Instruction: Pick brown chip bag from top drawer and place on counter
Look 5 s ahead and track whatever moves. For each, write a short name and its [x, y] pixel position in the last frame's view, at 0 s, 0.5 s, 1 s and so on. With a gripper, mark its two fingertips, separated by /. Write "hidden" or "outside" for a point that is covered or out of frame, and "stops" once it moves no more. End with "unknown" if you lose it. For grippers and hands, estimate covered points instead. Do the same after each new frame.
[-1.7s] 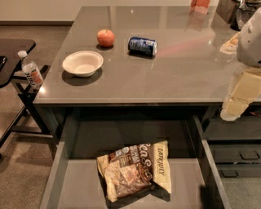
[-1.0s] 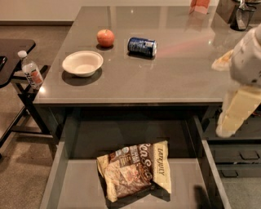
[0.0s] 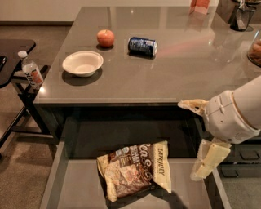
robot gripper: [179, 104]/[195, 178] [173, 115]/[188, 185] [169, 125]/[181, 192] [164, 135]/[174, 199] [159, 144]/[168, 206] [156, 140]/[159, 199] [152, 136]/[151, 191] [150, 134]/[144, 187] [150, 136]/[141, 189] [148, 140]/[138, 188] [145, 146]/[137, 181]

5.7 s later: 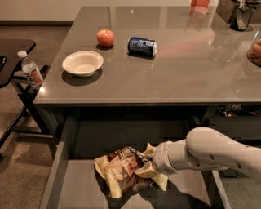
brown chip bag: [132, 170] [133, 172] [138, 170] [140, 163] [145, 146] [156, 115] [159, 104] [160, 90] [164, 59] [166, 44] [171, 41]
robot gripper: [142, 154]/[135, 172] [142, 157]/[137, 172] [145, 158]/[143, 167] [148, 149]/[146, 159] [153, 131]/[151, 142] [164, 98]/[163, 110] [168, 88]/[166, 100] [168, 74]/[166, 85] [172, 44]/[170, 55] [174, 30]/[172, 39] [178, 29]/[176, 36]

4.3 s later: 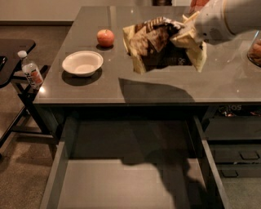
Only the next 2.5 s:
brown chip bag: [164, 44] [169, 42] [173, 47] [175, 56] [175, 60] [175, 61]
blue soda can: hidden [142, 47] [142, 47] [143, 46] [143, 43] [144, 41]
robot gripper: [172, 31]/[170, 40] [177, 30]/[175, 37] [180, 35]/[178, 42] [181, 45]/[179, 51] [180, 50]/[178, 56] [180, 51]/[178, 57]

